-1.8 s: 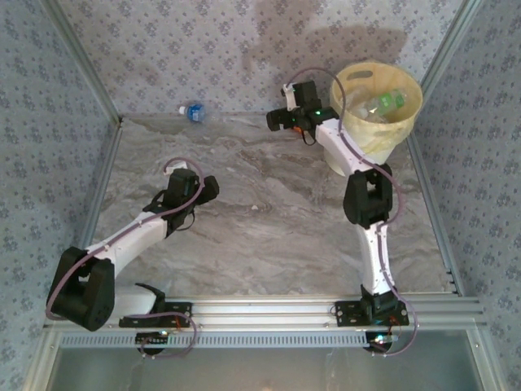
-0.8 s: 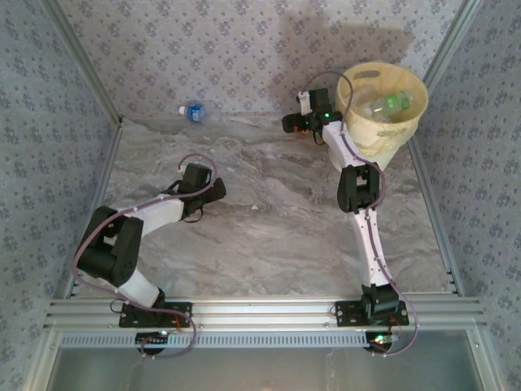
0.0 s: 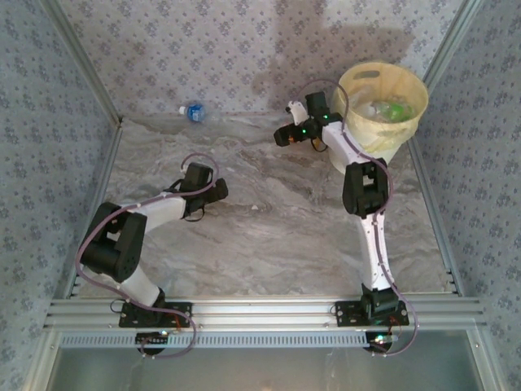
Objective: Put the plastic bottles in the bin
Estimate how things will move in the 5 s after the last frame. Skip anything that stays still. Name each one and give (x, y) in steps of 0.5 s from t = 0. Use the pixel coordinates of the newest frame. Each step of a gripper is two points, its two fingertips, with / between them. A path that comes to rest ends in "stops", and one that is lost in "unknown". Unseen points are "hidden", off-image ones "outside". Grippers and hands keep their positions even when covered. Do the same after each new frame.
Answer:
orange-label plastic bottle: (305, 138) (293, 147) (294, 145) (303, 133) (352, 94) (373, 91) stops
robot's left gripper: (196, 196)/(220, 187) (196, 196)/(220, 187) (197, 197)/(221, 189) (201, 186)/(224, 178) (196, 175)/(220, 167) (195, 177)/(219, 168) (184, 177)/(209, 168) (178, 154)/(203, 143) (181, 127)/(203, 116) (193, 121)/(210, 106) (194, 123)/(208, 109)
robot's right gripper: (277, 138)/(297, 131) (281, 154)/(298, 141) (283, 164)/(294, 155) (288, 138)/(301, 129) (343, 94)/(362, 92) (363, 79)/(382, 84) (356, 84)/(386, 93) (307, 109)/(336, 106) (277, 129)/(304, 122) (274, 123)/(302, 117) (272, 125)/(299, 118)

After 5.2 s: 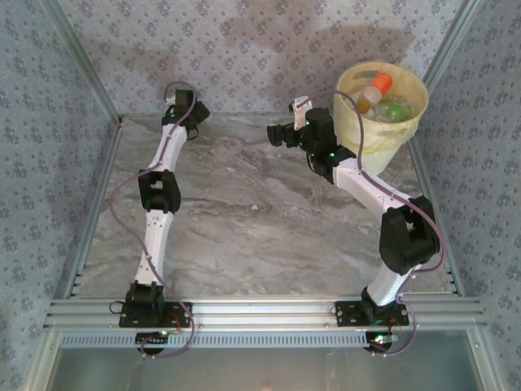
clear water bottle with blue label: (192, 115) (186, 117) (184, 120) (184, 121) (186, 122) (204, 130) (245, 134) (276, 140) (311, 122) (345, 104) (389, 71)
robot's left gripper: (186, 125)/(200, 112) (172, 137)/(191, 121) (177, 130)/(192, 111) (180, 139)/(196, 123) (180, 143)/(193, 134) (194, 141)/(209, 134) (235, 157)/(248, 157) (268, 161)/(275, 163) (273, 161)/(281, 163) (256, 154)/(269, 158) (196, 151)/(222, 148)
robot's right gripper: (273, 125)/(300, 118) (272, 123)/(300, 116) (273, 125)/(301, 117) (274, 125)/(302, 117) (275, 123)/(304, 115) (289, 120)/(316, 121) (289, 139)/(309, 141) (273, 138)/(288, 141) (276, 136)/(284, 138) (329, 104)/(341, 107) (380, 60)/(397, 67)

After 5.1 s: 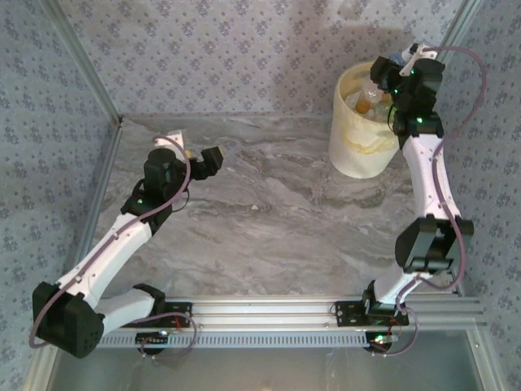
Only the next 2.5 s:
clear water bottle with blue label: (395, 66) hidden hidden (411, 246) (471, 340) (491, 355)
robot's left gripper: (190, 153)/(216, 148) (163, 164)/(190, 153) (130, 181)/(156, 165) (130, 185)/(155, 167) (134, 188)/(158, 170) (126, 187)/(153, 172)
robot's right gripper: (381, 60)/(399, 68) (391, 78)/(422, 85) (378, 88)/(417, 91) (381, 106)/(412, 112) (399, 139)/(432, 154) (384, 180)/(413, 195)

